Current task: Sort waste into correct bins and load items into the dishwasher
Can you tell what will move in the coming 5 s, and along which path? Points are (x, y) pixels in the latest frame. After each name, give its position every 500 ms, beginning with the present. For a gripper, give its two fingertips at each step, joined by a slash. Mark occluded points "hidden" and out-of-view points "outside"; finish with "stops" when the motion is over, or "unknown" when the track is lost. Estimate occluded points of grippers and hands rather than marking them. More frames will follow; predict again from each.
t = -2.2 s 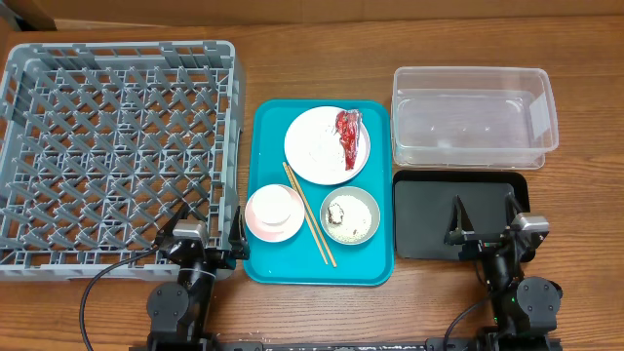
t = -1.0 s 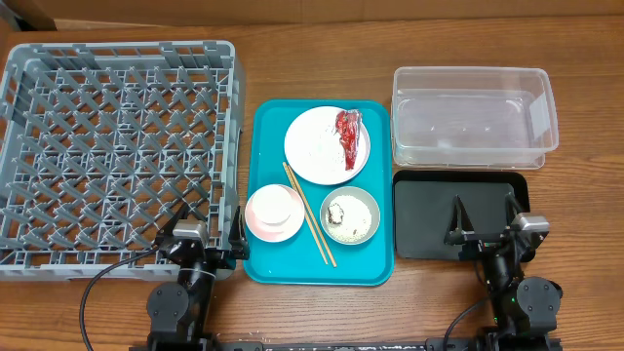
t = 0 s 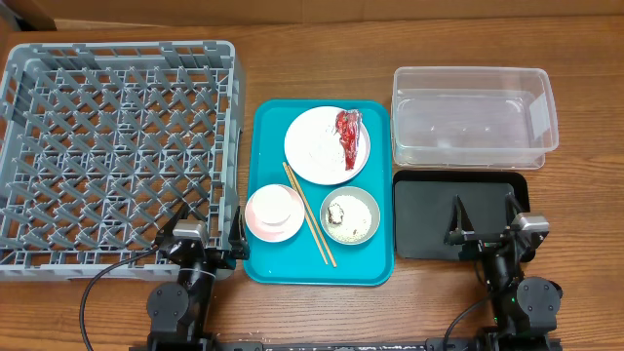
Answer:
red foil wrapper: (348, 137) (348, 137) (348, 137) (348, 137) (348, 137) (348, 137) (345, 136) (339, 135) (423, 91) (463, 98) (472, 130)
crumpled white napkin: (327, 147) (327, 147) (327, 147) (327, 147) (327, 147) (327, 147) (327, 145) (327, 141) (409, 105) (442, 107) (442, 130)
robot's left gripper: (189, 205)/(239, 208) (189, 205)/(239, 208) (189, 206)/(239, 209) (182, 217)/(234, 217) stops
robot's right gripper: (457, 198)/(506, 196) (457, 198)/(507, 196) (456, 199)/(504, 198) (464, 186)/(515, 188) (439, 149)/(490, 151) (349, 99)/(393, 89) (321, 142)/(362, 134) (341, 157)/(341, 157) (406, 96)/(407, 96) (430, 99)/(464, 122) (421, 132)/(466, 144)

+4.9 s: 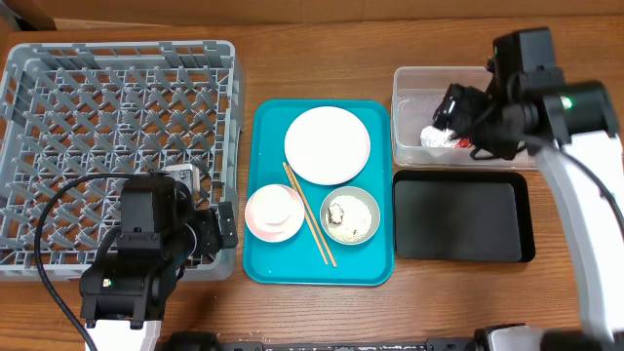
grey bowl: (349, 215) hidden hidden hidden (383, 216) (419, 195) (437, 196) (463, 189) (469, 187) (451, 191) (418, 181)
white rice with brown food scrap: (349, 217) hidden hidden hidden (386, 218) (426, 199) (443, 221) (458, 224) stops
robot's right gripper: (434, 119)/(477, 136) (343, 224)/(367, 214) (325, 244)/(336, 237) (331, 243)/(333, 243) (345, 208)/(345, 208) (403, 179)/(403, 179) (436, 183)/(436, 183) (483, 171)/(483, 172) (484, 171)/(484, 171) (484, 171)/(484, 171) (412, 170)/(413, 170)

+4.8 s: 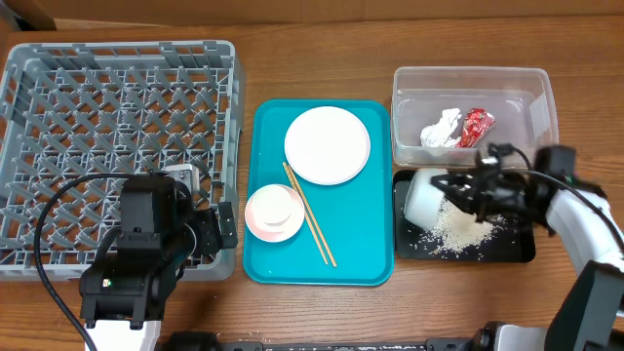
grey bowl: (425, 198) (408, 156) (378, 152) (348, 148) (324, 145) stops
white cup: (272, 207) (272, 207) (272, 207) (272, 207) (272, 207) (279, 212) (292, 181) (324, 125) (313, 131) (303, 137) (306, 135)
robot's left gripper: (179, 218)/(232, 212) (179, 218)/(232, 212) (179, 218)/(232, 212) (179, 218)/(232, 212) (179, 218)/(232, 212) (179, 218)/(232, 212) (183, 215)/(235, 209) (257, 160)/(292, 167) (295, 133)/(309, 161) (302, 136)/(310, 161) (305, 137)/(310, 157)
robot's right gripper: (432, 182)/(432, 182) (389, 156)/(389, 156) (333, 154)/(333, 154) (317, 174)/(333, 164) (285, 184)/(307, 174) (293, 213)/(300, 210) (312, 179)/(312, 179) (345, 128)/(345, 128) (327, 143)/(327, 143) stops

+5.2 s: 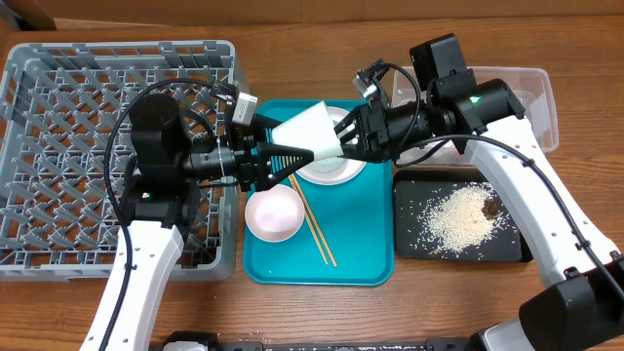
white cup: (307, 135) (247, 147) (158, 182) (151, 201) (146, 214) stops
pink bowl: (274, 214) (274, 214) (274, 214) (274, 214) (274, 214) (273, 213) (252, 175) (199, 122) (158, 122) (140, 137) hidden
robot's left gripper: (305, 135)/(311, 155) (239, 150)/(259, 150) (122, 221)/(146, 200) (123, 227)/(159, 193) (200, 171)/(248, 162) (289, 210)/(312, 216) (301, 192)/(301, 192) (203, 119)/(203, 119) (169, 117)/(169, 117) (126, 152)/(127, 137) (176, 124)/(199, 120)
robot's right gripper: (324, 146)/(330, 151) (411, 142)/(432, 151) (478, 147)/(504, 158) (479, 149)/(504, 159) (471, 149)/(511, 165) (471, 149)/(512, 166) (471, 150)/(511, 166) (471, 151)/(511, 168) (471, 153)/(511, 170) stops

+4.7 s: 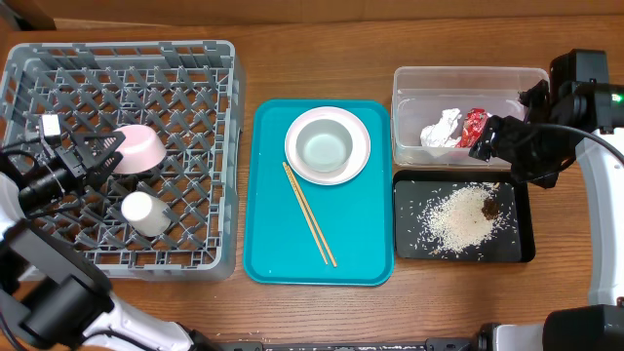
grey bowl: (324, 145) (324, 145) (324, 145) (312, 141) (240, 78) (194, 88) (179, 108) (170, 120) stops
robot's left gripper: (123, 150)/(126, 131) (252, 122)/(289, 131) (321, 159)/(344, 171) (330, 150)/(330, 150) (256, 77)/(256, 77) (190, 78)/(190, 78) (138, 113)/(132, 90) (144, 114)/(168, 94) (245, 174)/(293, 157) (273, 227)/(318, 216) (270, 233)/(313, 222)

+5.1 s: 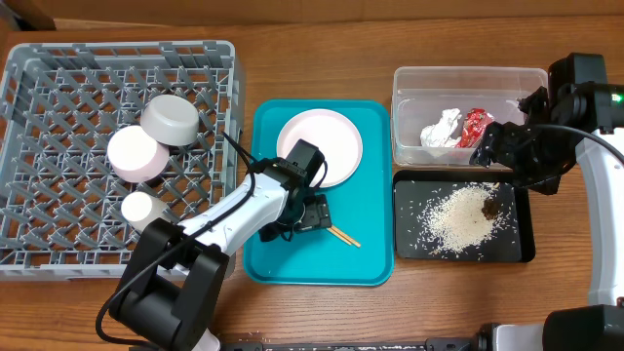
wooden chopstick: (303, 213) (303, 214) (296, 216) (292, 218) (277, 213) (241, 175) (208, 139) (210, 150) (211, 160) stops
wooden chopstick: (314, 214) (314, 214) (314, 214) (315, 214) (315, 214) (315, 214) (315, 214) (315, 214) (315, 214) (298, 207) (239, 157)
robot's left gripper: (279, 233)/(321, 222) (277, 229)/(319, 219) (284, 231)/(307, 225) (275, 232)/(305, 222) (289, 227)/(290, 227) (263, 184)/(263, 184) (210, 149)/(211, 149) (242, 165)/(272, 160) (305, 215)/(336, 210) (305, 231)/(305, 231) (257, 175)/(257, 175)

